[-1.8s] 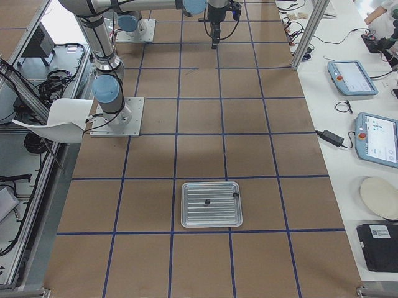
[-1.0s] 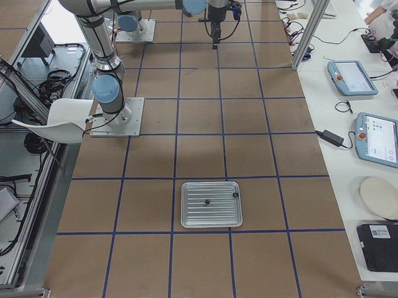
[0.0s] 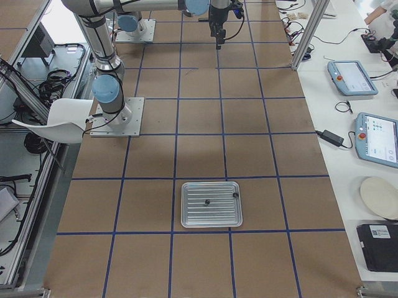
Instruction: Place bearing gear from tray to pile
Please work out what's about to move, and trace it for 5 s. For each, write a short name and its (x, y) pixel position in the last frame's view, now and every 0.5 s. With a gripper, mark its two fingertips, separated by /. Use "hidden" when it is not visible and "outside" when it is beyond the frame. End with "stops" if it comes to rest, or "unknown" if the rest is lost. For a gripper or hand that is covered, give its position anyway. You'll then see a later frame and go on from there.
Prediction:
robot's right gripper: (213, 37)/(218, 49) (219, 38)/(223, 50) (224, 56)/(226, 68) (223, 92)/(225, 108) (222, 136)/(225, 154) (213, 172)/(217, 192) (209, 189)/(212, 207) (207, 192)/(210, 208) (206, 195)/(208, 208) stops

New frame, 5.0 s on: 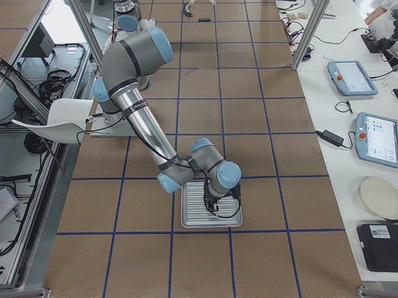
small black bearing gear: (207, 202) (213, 186) (219, 170) (223, 148) (221, 109) (219, 73) (209, 65) (202, 58) stops
robot's left gripper: outside outside outside outside outside/(205, 0) outside/(205, 0) outside/(205, 1) outside/(206, 1) outside/(206, 3) (209, 7)/(208, 15) (208, 27)/(207, 35)
robot's right gripper: (206, 198)/(207, 206) (206, 199)/(207, 204) (210, 187)/(211, 192) (223, 146)/(224, 150) (227, 102)/(227, 105) (217, 69)/(217, 72) (203, 54)/(203, 56) (202, 50)/(201, 56) (215, 48)/(215, 59) (233, 71)/(232, 84) (238, 107)/(241, 121)

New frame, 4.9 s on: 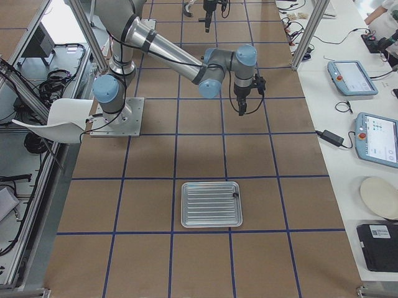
small black bearing gear: (202, 58) (202, 58) (202, 58) (203, 57) (204, 57) (206, 50) (210, 31) (214, 13) (207, 10) (204, 9) (203, 10)
small black bearing gear: (235, 195) (235, 195) (235, 195) hidden hidden hidden hidden hidden hidden hidden (241, 137)
robot's left gripper: (208, 23)/(207, 31) (207, 40)/(205, 49) (205, 49)/(203, 57) (203, 53)/(202, 60) (204, 55)/(202, 59) (207, 52)/(206, 54) (217, 32)/(216, 35) (215, 12)/(215, 14) (205, 6)/(206, 8) stops
robot's right gripper: (239, 100)/(240, 113) (234, 130)/(237, 146) (232, 159)/(232, 177) (234, 182)/(236, 201) (231, 184)/(235, 203) (230, 187)/(235, 204) (232, 189)/(235, 202) (233, 192)/(235, 199) (233, 193)/(234, 197) (237, 177)/(239, 182) (241, 132)/(241, 136)

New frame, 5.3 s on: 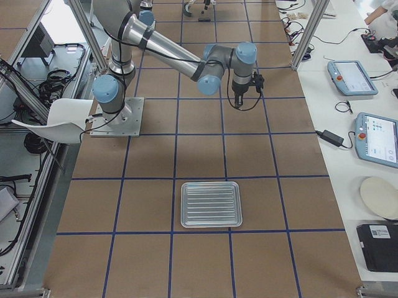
small black bearing gear: (238, 106) (225, 88) (213, 70) (208, 63) stops
robot's left gripper: (204, 5)/(205, 10) outside/(209, 6) (215, 0)/(216, 7) (217, 5)/(218, 12) (219, 9)/(220, 17) (220, 19)/(220, 27) (218, 31)/(217, 40) (216, 45)/(215, 53) (213, 55)/(212, 64) (209, 59)/(207, 66) (206, 60)/(205, 66)
robot's right gripper: (236, 103)/(237, 107) (224, 71)/(224, 74) (212, 62)/(211, 64) (206, 61)/(206, 63) (210, 58)/(210, 65) (220, 53)/(220, 63) (223, 44)/(223, 56) (218, 45)/(219, 57) (214, 38)/(216, 51) (213, 43)/(214, 55) (213, 44)/(215, 57)

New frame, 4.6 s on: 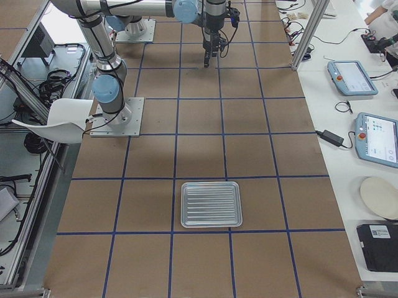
robot's left gripper: (207, 59)/(206, 66) (207, 60)/(206, 67) (207, 61)/(206, 66) (208, 61)/(208, 64) (215, 49)/(215, 52) (219, 23)/(219, 25) (209, 5)/(209, 7) (203, 5)/(203, 6) (202, 7)/(203, 8) (202, 8)/(203, 9) (203, 4)/(204, 9)

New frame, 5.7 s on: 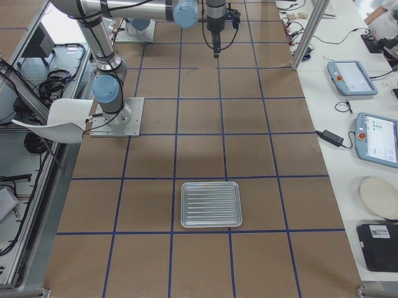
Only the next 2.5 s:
robot's left gripper: outside/(215, 2) outside/(219, 4) outside/(212, 4) outside/(206, 0) outside outside

